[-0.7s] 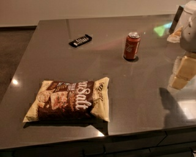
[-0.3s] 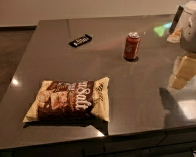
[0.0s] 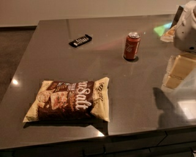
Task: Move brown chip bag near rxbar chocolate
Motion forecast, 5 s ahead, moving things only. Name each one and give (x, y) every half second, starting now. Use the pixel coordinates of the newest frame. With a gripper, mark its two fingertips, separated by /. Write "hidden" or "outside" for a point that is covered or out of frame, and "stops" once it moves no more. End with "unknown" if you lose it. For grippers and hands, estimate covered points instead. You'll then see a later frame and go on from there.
brown chip bag: (70, 100) (70, 100) (70, 100) (70, 100) (70, 100) (70, 100) (68, 99) (63, 95) (63, 86) (65, 74) (70, 62)
robot gripper with yellow fingers: (166, 90)/(161, 39) (146, 96)/(138, 44) (128, 105)/(120, 52) (111, 116)/(104, 63) (94, 127)/(87, 74) (88, 124)/(85, 79) (84, 113)/(84, 89) (81, 101)/(81, 93) (78, 89)/(78, 84) (77, 77)/(78, 73) (81, 65)/(81, 61)

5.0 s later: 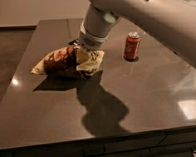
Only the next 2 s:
brown chip bag: (70, 62) (76, 55) (79, 52) (80, 50) (80, 50)
robot gripper with yellow fingers: (81, 65)/(81, 61) (86, 58)/(87, 54) (88, 55)/(89, 50) (88, 53)/(89, 49) (88, 53)/(89, 48)

